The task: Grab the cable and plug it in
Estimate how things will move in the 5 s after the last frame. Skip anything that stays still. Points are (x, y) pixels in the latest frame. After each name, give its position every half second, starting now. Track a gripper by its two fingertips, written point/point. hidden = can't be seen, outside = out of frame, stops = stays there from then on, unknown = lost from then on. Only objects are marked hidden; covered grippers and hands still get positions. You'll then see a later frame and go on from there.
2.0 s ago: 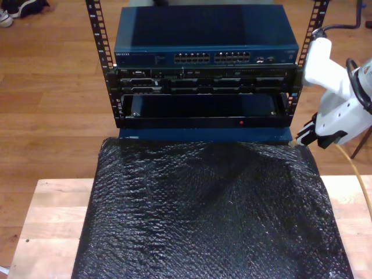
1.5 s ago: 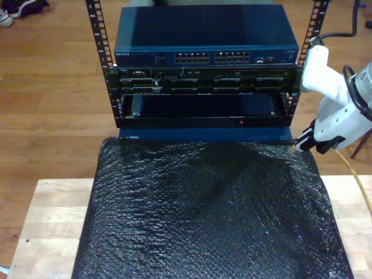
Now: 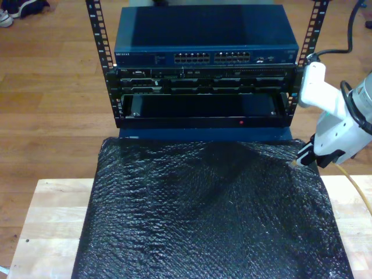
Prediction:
yellow ethernet cable: (343, 171) (343, 173) (342, 175) (341, 174) (341, 171) (338, 173) (329, 189) (324, 178) (315, 165) (307, 165) (304, 165)
right gripper: (297, 156)/(299, 163) (296, 159)/(298, 166) (296, 161)/(298, 168) (295, 159)/(296, 166) (291, 151)/(293, 158) (284, 144)/(286, 151) (267, 135)/(267, 143) (265, 111)/(265, 118) (251, 95)/(253, 102) (233, 93)/(234, 100) (224, 86)/(225, 92)

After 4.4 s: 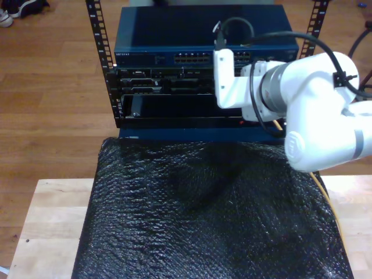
yellow ethernet cable: (308, 166) (305, 164) (302, 167) (298, 166) (298, 158) (295, 155) (297, 156) (300, 157) (303, 157) (305, 157) (306, 158)
right gripper: (235, 95)/(236, 102) (226, 86)/(227, 92) (217, 87)/(218, 93) (213, 76)/(214, 81) (210, 66)/(211, 71) (211, 63)/(214, 66) (222, 64)/(226, 64) (232, 65)/(236, 63) (238, 64)/(243, 63) (243, 64)/(249, 63) (247, 63)/(252, 63)

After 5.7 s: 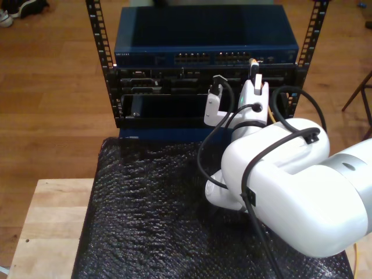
right gripper: (252, 63)/(257, 63) (255, 62)/(259, 62) (251, 61)/(256, 61) (250, 60)/(255, 60) (249, 59)/(253, 59) (249, 58)/(254, 58) stops

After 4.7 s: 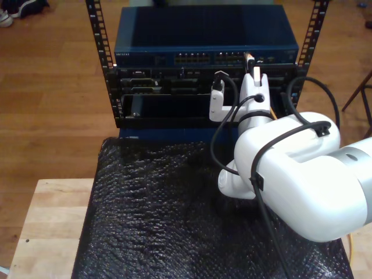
right gripper: (248, 57)/(252, 57) (246, 56)/(251, 56) (245, 55)/(250, 55) (244, 54)/(249, 54) (242, 55)/(251, 55) (245, 55)/(263, 51) (278, 76)/(298, 62) (345, 116)/(358, 101) outside outside outside

